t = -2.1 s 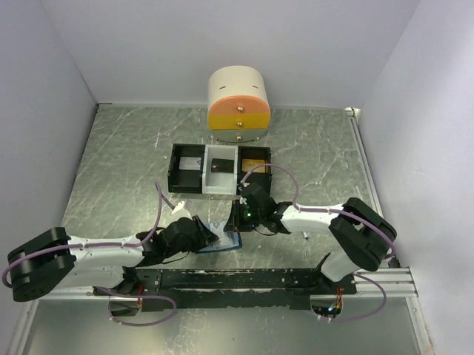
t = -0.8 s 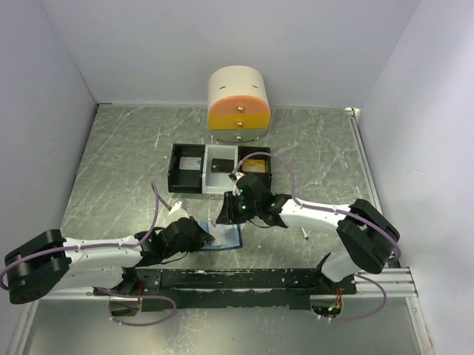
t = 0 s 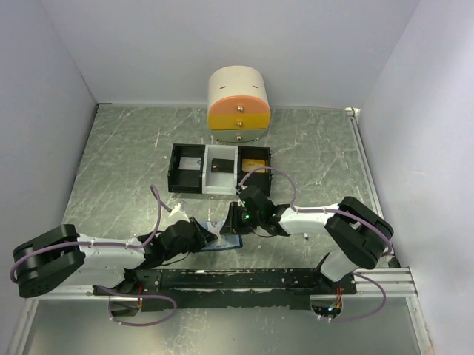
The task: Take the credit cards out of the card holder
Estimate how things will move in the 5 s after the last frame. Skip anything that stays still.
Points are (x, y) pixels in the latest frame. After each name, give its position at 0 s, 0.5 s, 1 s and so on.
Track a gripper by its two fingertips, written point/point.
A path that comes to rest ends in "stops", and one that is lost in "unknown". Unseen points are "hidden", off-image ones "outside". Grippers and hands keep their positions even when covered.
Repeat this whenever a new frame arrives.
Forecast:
silver credit card: (216, 234) (214, 234) (211, 233) (213, 230) (215, 226) (216, 224) (216, 223) (218, 221) (219, 219) (220, 218) (219, 200)
robot's left gripper: (214, 237)/(216, 236) (216, 235)/(216, 235) (211, 235)/(211, 235) (211, 233)/(211, 233) (214, 229)/(214, 229) (214, 229)/(214, 229) (215, 228)/(215, 228) (216, 226)/(216, 226) (218, 227)/(218, 227) (217, 227)/(217, 227) (206, 225)/(216, 225)
robot's right gripper: (221, 232)/(225, 233) (221, 232)/(225, 232) (220, 230)/(225, 231) (218, 222)/(229, 221) (227, 214)/(238, 212) (225, 218)/(232, 213) (223, 220)/(226, 216) (221, 223)/(222, 221) (221, 223)/(221, 223) (220, 223)/(220, 223) (220, 204)/(220, 204)

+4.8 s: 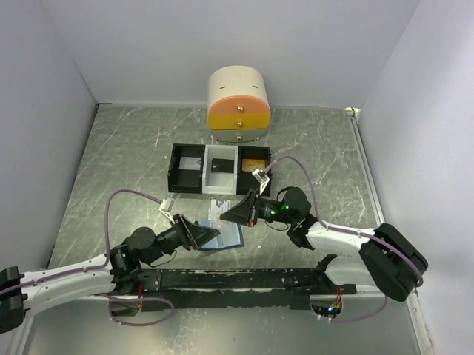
silver credit card: (220, 214) (217, 193) (212, 183) (206, 171) (195, 161) (184, 158) hidden hidden hidden hidden hidden
robot's left gripper: (214, 229)/(218, 230) (185, 227)/(201, 222) (169, 233)/(191, 227) (140, 193)/(163, 185) (112, 190)/(133, 178) (107, 186)/(128, 174) (108, 187)/(130, 175) stops
robot's right gripper: (220, 216)/(221, 215) (216, 194)/(217, 194) (212, 185)/(213, 184) (207, 173)/(208, 173) (197, 162)/(198, 161) (182, 157)/(183, 157) (192, 162)/(193, 161) (200, 158)/(201, 157) (196, 162)/(196, 162) stops

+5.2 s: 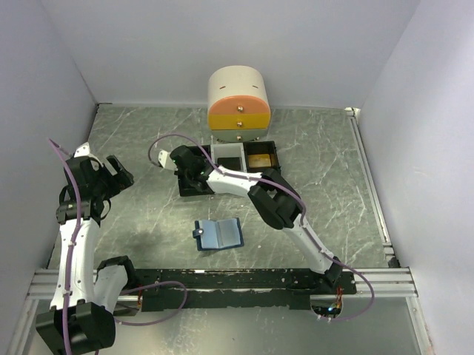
robot's left gripper: (110, 188)/(131, 176) (110, 188)/(131, 176) (111, 188)/(132, 177) (112, 188)/(132, 177) (113, 188)/(133, 177) (114, 188)/(135, 177) (119, 188)/(140, 178) (148, 188)/(166, 183) (181, 203)/(194, 201) (209, 232)/(220, 233) (200, 238)/(211, 238)
robot's right gripper: (195, 160)/(196, 158) (197, 164)/(199, 158) (195, 167)/(198, 158) (193, 170)/(198, 159) (194, 170)/(200, 158) (186, 161)/(194, 148) (209, 164)/(224, 153) (221, 195)/(237, 191) (227, 215)/(238, 215) (227, 221)/(235, 221) (228, 228)/(235, 228)

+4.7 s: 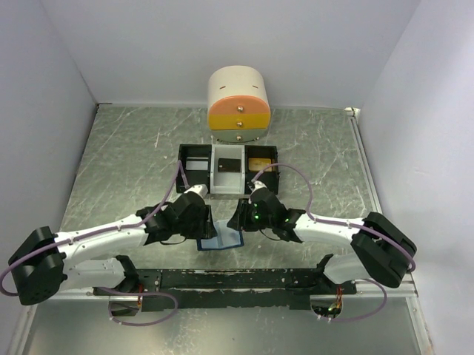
robot's left gripper: (205, 233)/(216, 234) (196, 243)/(207, 243) (198, 244)/(205, 243) (198, 243)/(205, 243) (200, 243)/(205, 243) (200, 243)/(204, 243) (200, 243)/(204, 243) (197, 242)/(203, 241) (193, 241)/(199, 240) (187, 239)/(196, 238) (195, 241)/(201, 241)
robot's right gripper: (228, 224)/(235, 224) (228, 229)/(234, 229) (228, 230)/(233, 230) (228, 230)/(233, 230) (226, 230)/(230, 230) (222, 226)/(227, 227) (217, 226)/(223, 226) (210, 228)/(215, 228) (203, 230)/(209, 230) (208, 228)/(214, 229) (208, 233)/(212, 233)

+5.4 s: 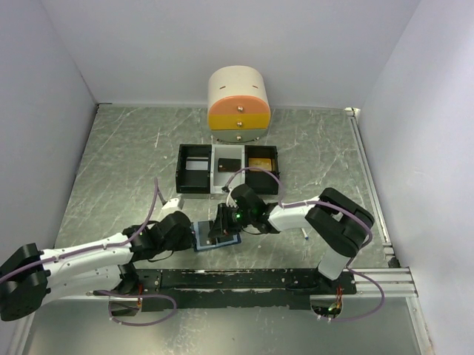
robot's left gripper: (191, 240)/(196, 239) (182, 239)/(188, 237) (176, 241)/(188, 235) (192, 234)/(201, 231) (194, 241)/(198, 241) (194, 241)/(199, 240) (195, 241)/(196, 240) (197, 241)/(198, 241) (199, 241)/(199, 241) (199, 240)/(199, 240) (201, 233)/(211, 231)

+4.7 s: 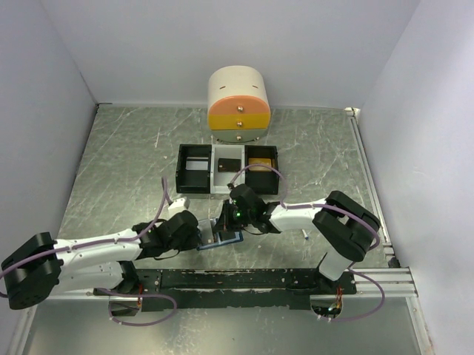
black credit card: (207, 233) (207, 233) (207, 233) (209, 232) (214, 230) (215, 229) (215, 229) (216, 229) (217, 228) stops
robot's left gripper: (197, 241)/(201, 241) (204, 233)/(213, 232) (198, 239)/(204, 238) (200, 239)/(203, 239) (201, 239)/(203, 239) (200, 236)/(205, 236) (207, 236)/(210, 235) (208, 235)/(209, 235) (207, 235)/(208, 235) (204, 235)/(208, 234) (211, 229)/(217, 228)

